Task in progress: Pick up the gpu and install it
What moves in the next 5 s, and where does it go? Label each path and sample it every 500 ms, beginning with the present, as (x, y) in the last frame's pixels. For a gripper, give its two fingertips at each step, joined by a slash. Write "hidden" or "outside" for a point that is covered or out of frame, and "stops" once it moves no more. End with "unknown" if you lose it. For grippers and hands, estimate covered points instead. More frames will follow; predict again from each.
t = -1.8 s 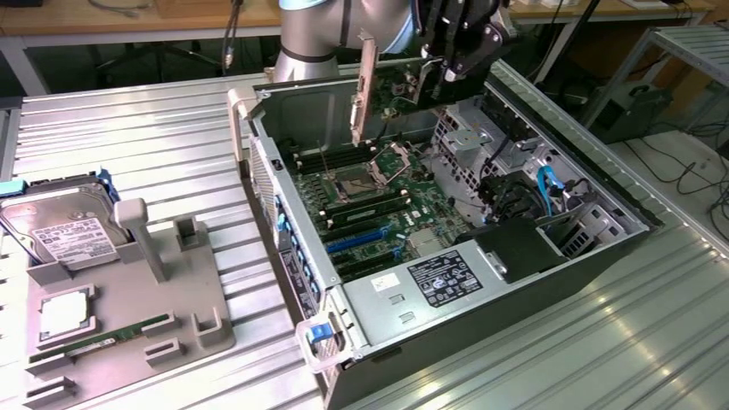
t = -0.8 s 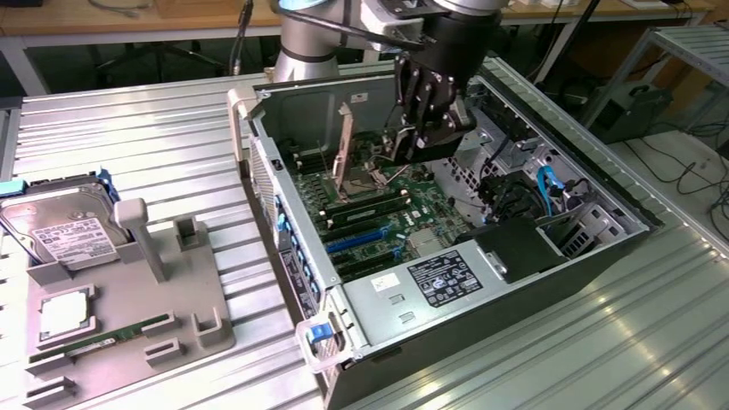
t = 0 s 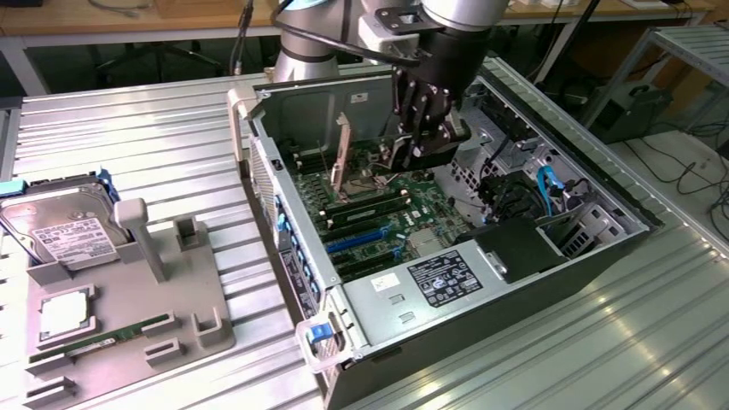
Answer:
graphics card with metal bracket: (395, 153) (391, 158) (388, 164) (385, 168) (382, 173) (379, 178) (376, 183) (373, 188) (370, 193) (368, 198) (366, 202)
gripper: (405, 154)/(411, 164) (400, 158)/(406, 168) (398, 163)/(404, 173) (395, 168)/(402, 178) (393, 172)/(399, 182) (391, 177)/(397, 187) (386, 183)/(392, 193) (386, 186)/(392, 196) (382, 191)/(389, 200) (380, 196)/(386, 205) (378, 200)/(384, 209)

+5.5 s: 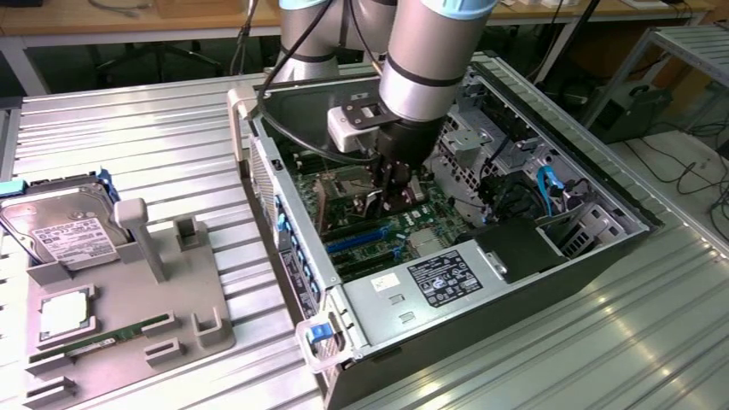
graphics card with metal bracket: (364, 205) (363, 209) (362, 211) (360, 213) (359, 215) (357, 217) (356, 218) (355, 219) stops
gripper: (378, 204)/(383, 214) (376, 207)/(381, 217) (374, 211)/(380, 221) (374, 212)/(379, 222) (373, 215)/(379, 225) (372, 216)/(378, 226) (371, 216)/(376, 226) (369, 217)/(375, 227) (368, 218)/(374, 229) stops

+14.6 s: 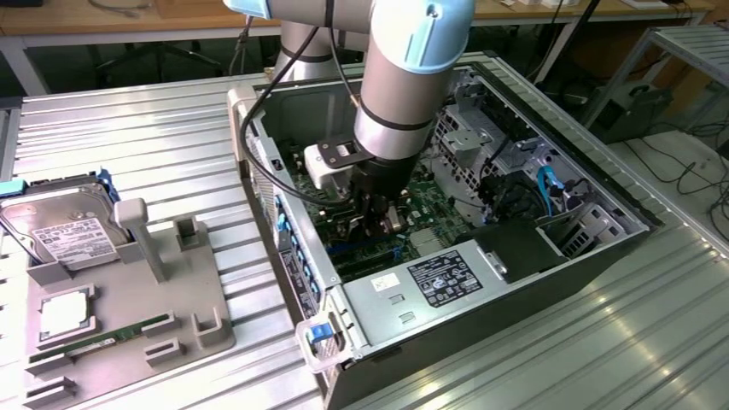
gripper: (360, 227)/(365, 236) (360, 227)/(365, 236) (360, 227)/(365, 236) (360, 227)/(365, 236) (360, 225)/(365, 235) (359, 227)/(364, 237) (357, 230)/(362, 240) (357, 230)/(362, 240) (358, 225)/(365, 238) (360, 215)/(368, 229) (365, 201)/(372, 214)

